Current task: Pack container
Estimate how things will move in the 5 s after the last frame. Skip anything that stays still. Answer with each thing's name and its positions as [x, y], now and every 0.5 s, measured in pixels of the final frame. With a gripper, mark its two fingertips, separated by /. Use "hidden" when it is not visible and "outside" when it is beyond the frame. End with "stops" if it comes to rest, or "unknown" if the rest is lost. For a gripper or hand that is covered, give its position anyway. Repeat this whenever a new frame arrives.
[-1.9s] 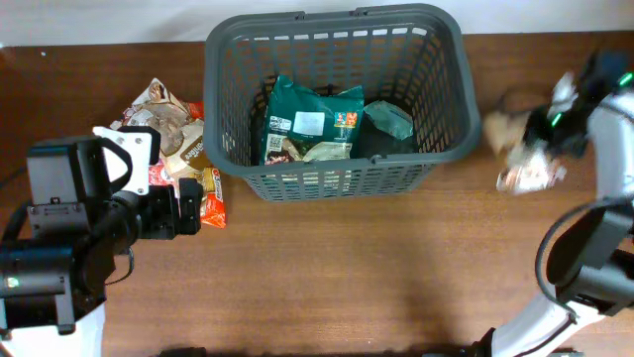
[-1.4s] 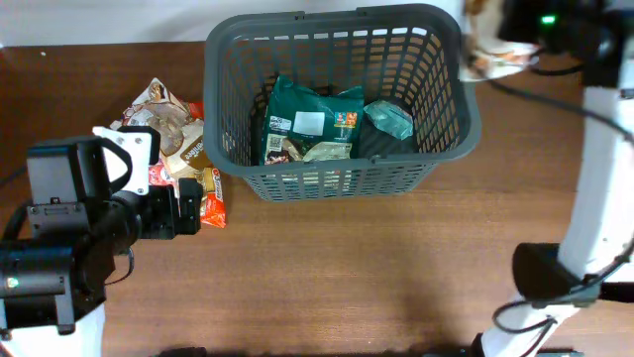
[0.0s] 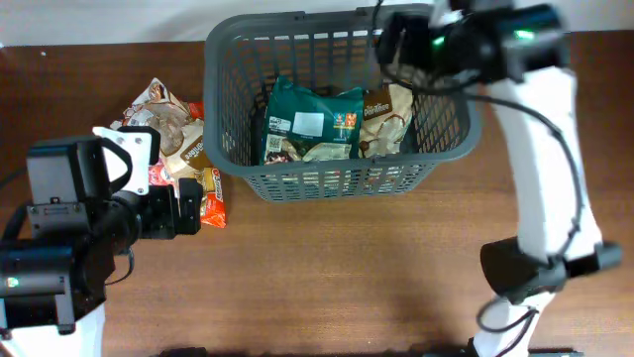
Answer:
beige and brown snack pouch: [170, 129] [170, 129] [170, 129] [170, 129] [170, 129] [170, 129] [170, 129] [170, 129] [172, 129] [179, 128] [185, 124]
robot's left gripper: [138, 191]/[202, 190] [138, 191]/[201, 190] [138, 191]/[201, 190] [138, 193]/[202, 193] [141, 191]/[204, 191] [119, 177]/[179, 157] [58, 172]/[103, 133] [112, 144]/[144, 116] [130, 142]/[157, 116] [150, 121]/[169, 103] [164, 111]/[164, 111]
robot's right gripper: [380, 45]/[432, 60] [458, 92]/[528, 100] [483, 247]/[547, 253] [477, 257]/[540, 262] stops

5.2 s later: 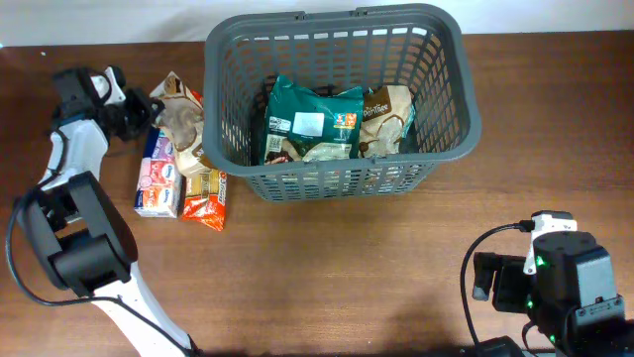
beige and brown snack pouch: [185, 123] [161, 67] [205, 43] [274, 53] [348, 72] [392, 97] [390, 115] stops
robot's left gripper: [163, 106]/[163, 106] [121, 24]/[121, 24] outside outside [398, 28]/[398, 28] [390, 39]/[393, 39] [318, 17]/[362, 17] [73, 79]/[149, 63] [54, 144]/[115, 124] [117, 156]/[166, 153] [139, 160]/[183, 161]

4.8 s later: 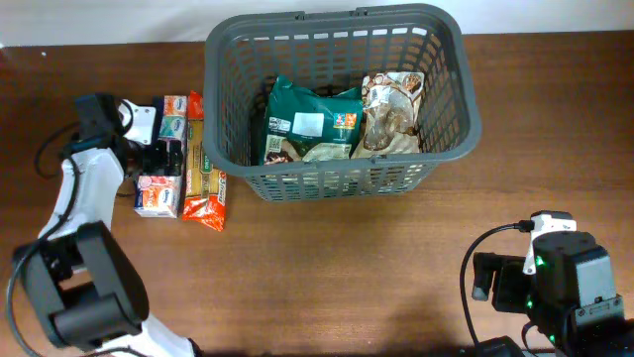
multicolour tissue multipack: [163, 157] [162, 157] [160, 157] [128, 99] [211, 44] [342, 75] [342, 119] [340, 161] [339, 167] stops
robot's left gripper: [137, 157]/[182, 159] [147, 168]/[189, 170] [154, 170]/[173, 171] [117, 113]/[137, 115] [197, 0]/[219, 22] [326, 77]/[329, 99] [330, 102]/[333, 124] [320, 72]/[330, 135] [81, 62]/[151, 92] [123, 125]/[167, 129] [192, 145]/[227, 149]

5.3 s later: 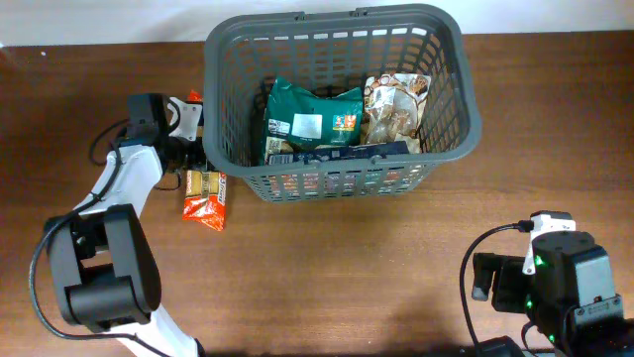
orange spaghetti packet: [205, 161] [205, 160] [203, 159] [202, 158] [175, 120] [249, 103] [322, 86] [322, 113] stops
robot's left gripper: [192, 150]/[231, 153] [188, 162]/[228, 163] [200, 164]/[220, 164] [206, 162]/[213, 161] [167, 113]/[174, 113] [175, 25]/[184, 27] [318, 65]/[322, 72] [304, 44]/[333, 96] [223, 62]/[285, 117] [209, 107]/[269, 161] [200, 110]/[260, 162]

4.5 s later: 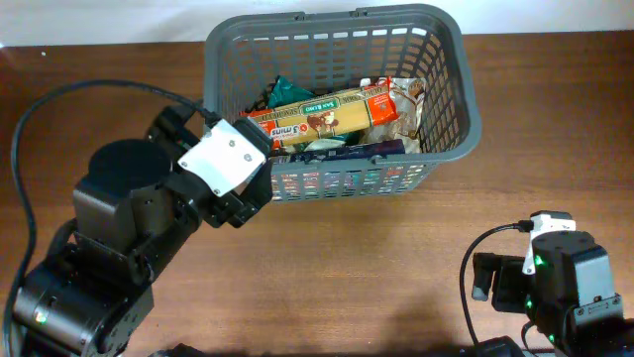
robot's left gripper: [209, 108]/[268, 161] [196, 111]/[258, 161] [101, 189]/[179, 194] [126, 240]/[187, 230] [148, 233]/[203, 225] [156, 232]/[208, 224] stops
robot's right gripper: [477, 257]/[539, 262] [477, 257]/[539, 262] [477, 258]/[539, 262] [477, 258]/[539, 262] [477, 258]/[539, 262] [477, 258]/[539, 262] [477, 258]/[539, 262] [480, 257]/[543, 262] [462, 256]/[515, 250] [404, 236]/[445, 218] [400, 239]/[444, 215]

